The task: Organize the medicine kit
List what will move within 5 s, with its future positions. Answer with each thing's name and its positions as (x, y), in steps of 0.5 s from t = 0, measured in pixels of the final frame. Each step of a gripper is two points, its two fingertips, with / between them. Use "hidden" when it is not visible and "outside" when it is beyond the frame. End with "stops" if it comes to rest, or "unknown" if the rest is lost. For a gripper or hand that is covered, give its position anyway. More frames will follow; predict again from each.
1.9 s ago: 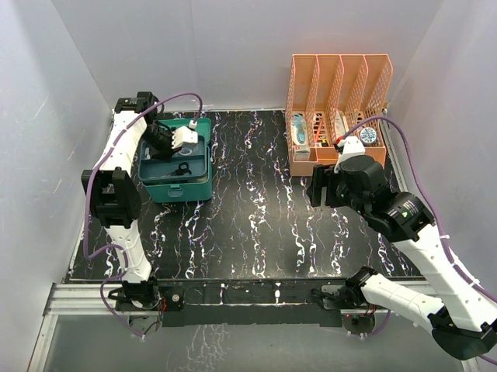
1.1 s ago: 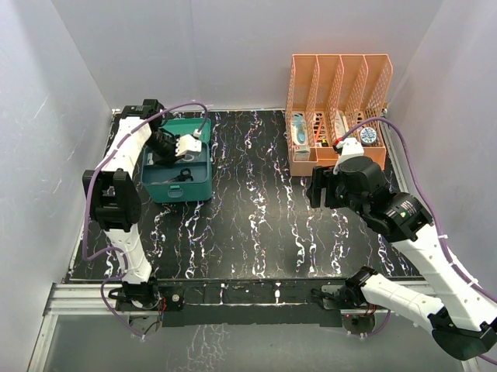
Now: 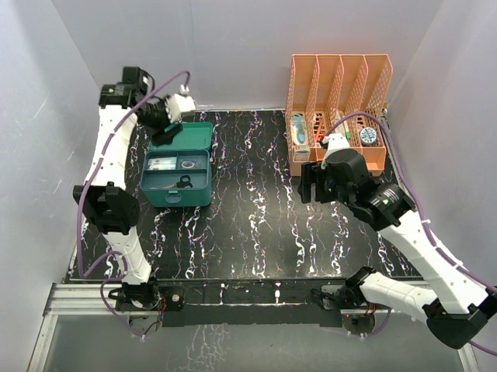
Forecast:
teal medicine box with hinged lid: (178, 167) (178, 167) (178, 167) (178, 167) (178, 167) (178, 167) (184, 169) (197, 174) (213, 180) (218, 187) (217, 188)
blue divided tray with supplies: (176, 170) (176, 170) (176, 170) (176, 170) (176, 170) (176, 170) (182, 173) (196, 179) (213, 186) (219, 195) (220, 195)
robot's left gripper: (165, 126)/(171, 142) (142, 115)/(158, 125) (138, 131)/(155, 135) (137, 158)/(153, 161) (137, 160)/(153, 163) (143, 166)/(153, 167) (150, 166)/(152, 167) (167, 174)/(169, 175) (186, 179)/(188, 179) (185, 191)/(199, 193) (182, 182)/(198, 185)
robot's right gripper: (299, 188)/(322, 184) (293, 187)/(315, 182) (240, 153)/(259, 151) (204, 153)/(221, 152) (204, 157)/(218, 156) (206, 160)/(214, 160) (208, 162)/(213, 162) (226, 170)/(229, 170) (247, 177)/(250, 177) (244, 178)/(250, 177) (242, 178)/(253, 176)

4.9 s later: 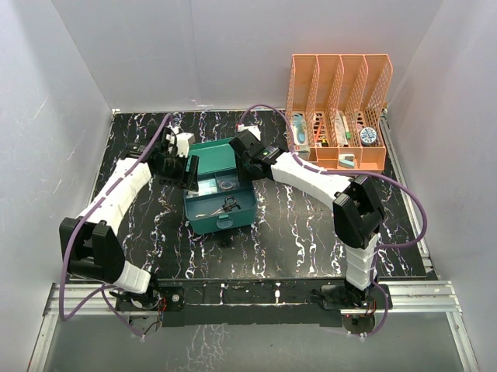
robot's left gripper: (183, 186)/(198, 189) (175, 167)/(191, 171) (159, 154)/(172, 151) (160, 152)/(166, 148) (173, 163)/(176, 160) (190, 164)/(192, 162) (193, 158)/(194, 157) (190, 137)/(191, 135) (186, 130)/(188, 127) (179, 132)/(183, 128) (178, 136)/(182, 132)
robot's right gripper: (242, 177)/(251, 176) (243, 170)/(266, 167) (252, 157)/(284, 155) (259, 161)/(291, 160) (261, 164)/(293, 164) (263, 166)/(295, 166) (262, 167)/(295, 167) (261, 168)/(293, 168) (262, 157)/(292, 158) (250, 146)/(267, 146) (257, 154)/(259, 154)

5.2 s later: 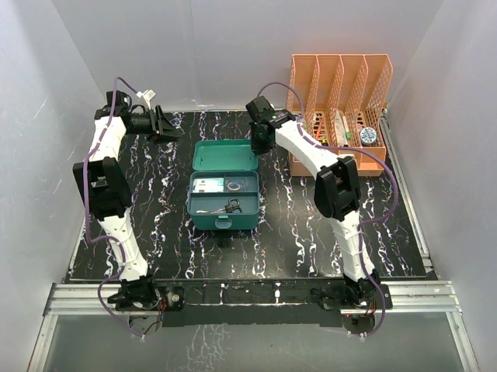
blue divided tray with supplies: (224, 194) (225, 195) (224, 196) (224, 196) (224, 196) (224, 196) (224, 196) (224, 196) (225, 197) (226, 204) (226, 208)
robot's left gripper: (178, 139)/(182, 135) (182, 160)/(187, 156) (200, 149)/(203, 145) (213, 153)/(214, 149) (214, 127)/(213, 123) (212, 127)/(211, 124) (198, 128)/(197, 125) stops
robot's right gripper: (257, 153)/(258, 153) (260, 147)/(261, 147) (259, 146)/(260, 146) (257, 145)/(261, 145) (244, 141)/(270, 140) (248, 135)/(278, 135) (251, 139)/(280, 140) (242, 121)/(272, 121) (235, 115)/(265, 114) (230, 127)/(259, 125) (231, 132)/(261, 129)

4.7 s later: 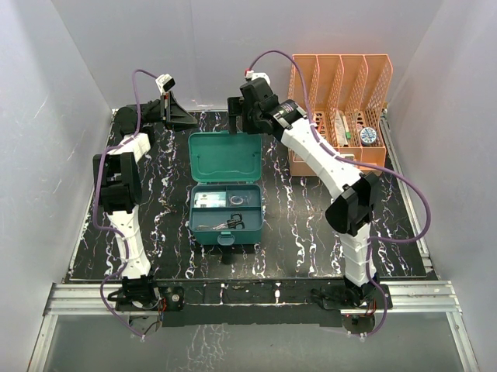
teal medicine box with hinged lid: (225, 188) (225, 191) (224, 211) stops
robot's left gripper: (199, 124)/(198, 121) (199, 124)/(198, 121) (195, 122)/(194, 120) (182, 107)/(180, 103) (164, 78)/(162, 87) (107, 50)/(128, 59) (155, 150)/(177, 148) (170, 163)/(189, 169) (175, 143)/(194, 150) (185, 144)/(203, 152) (193, 148)/(210, 156)
robot's right gripper: (232, 129)/(261, 127) (228, 134)/(258, 131) (222, 175)/(252, 169) (225, 185)/(256, 181) (224, 186)/(255, 183) (225, 185)/(257, 183) (247, 200)/(278, 202) (253, 236)/(280, 238) (234, 259)/(260, 264) (241, 249)/(264, 260) (263, 231)/(283, 245)

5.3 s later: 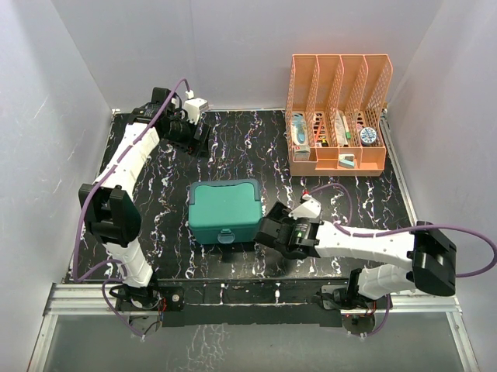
teal medicine box with hinged lid: (225, 212) (211, 200) (202, 190) stops
robot's left gripper: (192, 148)/(209, 156) (191, 148)/(208, 156) (190, 151)/(207, 159) (188, 151)/(204, 158) (187, 153)/(204, 160) (187, 154)/(204, 161) (191, 156)/(200, 160) stops
robot's right gripper: (265, 222)/(287, 236) (250, 208)/(273, 219) (245, 178)/(267, 189) (255, 182)/(271, 192) (231, 202)/(245, 210) (222, 202)/(234, 209) (225, 202)/(228, 204) (226, 202)/(229, 204) (222, 196)/(227, 199) (218, 193)/(225, 196) (235, 198)/(238, 200)

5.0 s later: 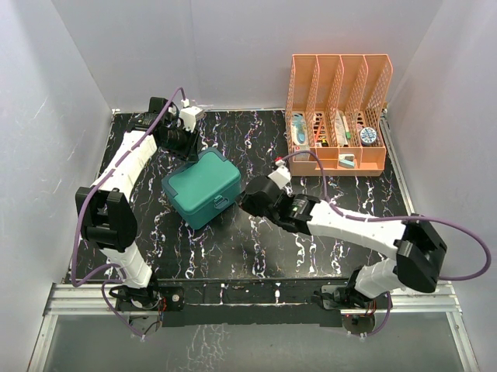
robot's right gripper: (235, 199)/(239, 201) (231, 209)/(235, 211) (223, 205)/(226, 207) (220, 202)/(223, 204) (220, 203)/(223, 204) (220, 201)/(224, 203) (221, 201)/(224, 202) (221, 194)/(228, 198) (221, 196)/(227, 200) stops

